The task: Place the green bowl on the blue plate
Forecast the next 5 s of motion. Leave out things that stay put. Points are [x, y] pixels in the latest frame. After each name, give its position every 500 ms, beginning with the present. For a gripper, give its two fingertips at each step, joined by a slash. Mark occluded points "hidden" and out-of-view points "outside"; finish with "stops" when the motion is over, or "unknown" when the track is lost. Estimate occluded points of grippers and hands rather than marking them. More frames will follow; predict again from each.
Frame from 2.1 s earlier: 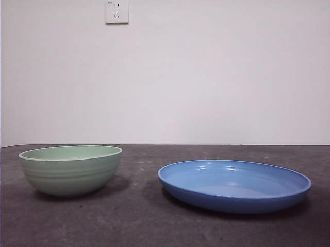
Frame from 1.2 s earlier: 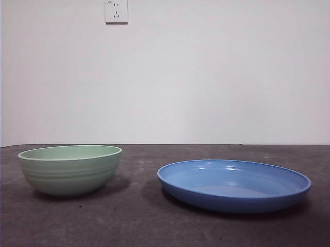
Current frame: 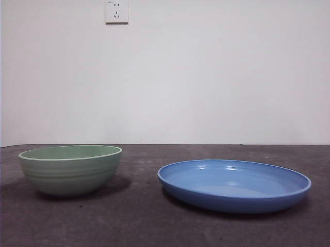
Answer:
green bowl: [70, 170] [70, 170] [70, 170] [70, 170] [70, 170] [70, 170] [70, 170] [70, 170] [70, 167] [82, 143] [133, 111]
left gripper: outside outside outside outside [6, 70]/[58, 34] [4, 145]/[61, 122] [6, 172]/[62, 157] [21, 168]/[49, 159] [24, 169]/[41, 164] [38, 136]/[50, 138] [92, 106]/[99, 104]

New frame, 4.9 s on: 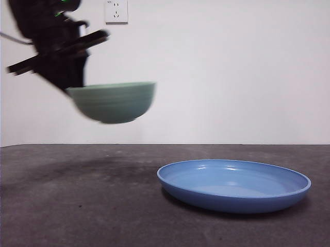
green bowl: [112, 101] [182, 134] [233, 161] [232, 166] stops
left gripper: [71, 97]/[79, 95] [140, 129]/[147, 127] [185, 154]/[195, 152] [180, 158]/[202, 153] [167, 114]/[201, 101] outside outside outside outside outside outside

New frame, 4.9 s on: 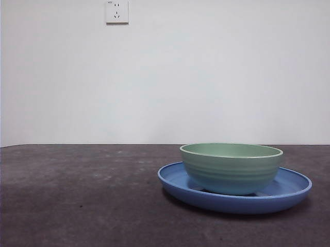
green bowl: [231, 168] [231, 168] [231, 168] [231, 168] [231, 168] [231, 162] [191, 138] [159, 149] [153, 164] [154, 167] [154, 167]
blue plate: [234, 186] [234, 186] [234, 186] [234, 186] [234, 186] [236, 180] [194, 155] [160, 168] [154, 183] stops
right gripper: outside outside [300, 125]/[329, 141] [290, 160]/[322, 176] [284, 179]/[307, 187] [284, 177]/[297, 175] [245, 150]/[255, 147] [216, 160]/[224, 157] [207, 173]/[223, 173] [210, 119]/[238, 133] outside

